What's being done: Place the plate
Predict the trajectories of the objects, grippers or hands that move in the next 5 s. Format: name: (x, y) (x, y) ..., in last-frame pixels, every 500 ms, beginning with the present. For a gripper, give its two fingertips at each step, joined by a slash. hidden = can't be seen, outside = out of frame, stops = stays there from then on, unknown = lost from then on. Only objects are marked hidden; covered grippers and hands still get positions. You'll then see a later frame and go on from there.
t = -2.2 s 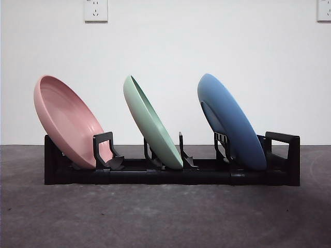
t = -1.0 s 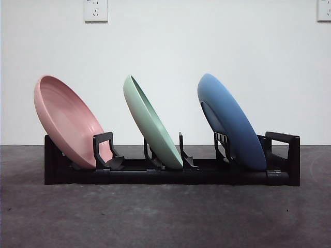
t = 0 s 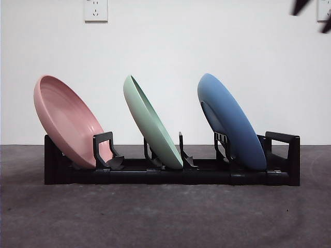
blue plate: (232, 122) (232, 122) (232, 122) (225, 107) (227, 32) (228, 43) (227, 80) (163, 187) (165, 208) stops
left gripper: outside outside outside outside outside outside outside outside outside (0, 13)/(20, 7) (19, 56)/(47, 50)
right gripper: (294, 14)/(323, 33) (208, 47)/(231, 59) (194, 78)/(211, 83) (196, 69)/(202, 69) outside outside (203, 56)/(209, 48) (137, 203)/(142, 192) (130, 247)/(142, 227) (165, 88)/(192, 86) (229, 1)/(256, 10)

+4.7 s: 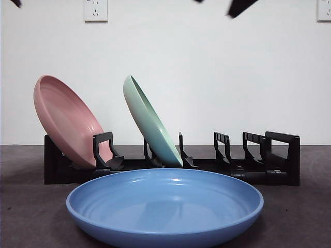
pink plate: (73, 122) (73, 122) (66, 111) (57, 79) (32, 53) (30, 65) (64, 119) (118, 170) (157, 195) (163, 198) (163, 198)
left gripper: (0, 13)/(20, 7) (30, 81)/(62, 76) (38, 74)/(48, 74) (25, 47)/(31, 49) outside outside (0, 118)/(2, 117) (35, 146)/(42, 145) (66, 181)/(85, 173) (35, 119)/(58, 107) (0, 41)/(20, 32)
right gripper: (199, 2)/(231, 17) (247, 0)/(271, 5) (250, 0)/(274, 6) (256, 3)/(284, 8) (273, 9)/(302, 8) outside outside outside outside outside (208, 21)/(233, 32)

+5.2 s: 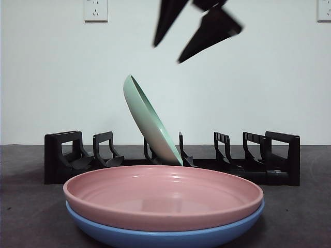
green plate: (153, 122) (153, 122) (153, 122) (150, 113) (138, 73) (141, 34) (175, 23) (194, 84) (170, 168) (163, 188) (163, 188)
right gripper: (155, 47)/(178, 63) (123, 65)/(147, 79) (114, 80)/(136, 87) (119, 76)/(128, 74) (117, 60)/(126, 57) outside outside (174, 69)/(180, 60) (152, 182)/(157, 169) (158, 161)/(167, 148) (209, 67)/(222, 63)

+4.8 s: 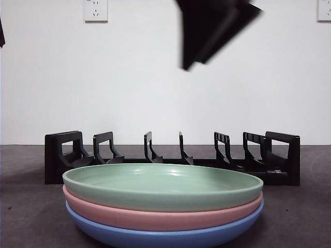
right gripper: (185, 70)/(202, 63) (249, 63)/(256, 62) (275, 60)/(278, 62) (274, 59)/(277, 61) (273, 54)/(276, 56) (270, 45)/(273, 48) outside outside outside outside outside

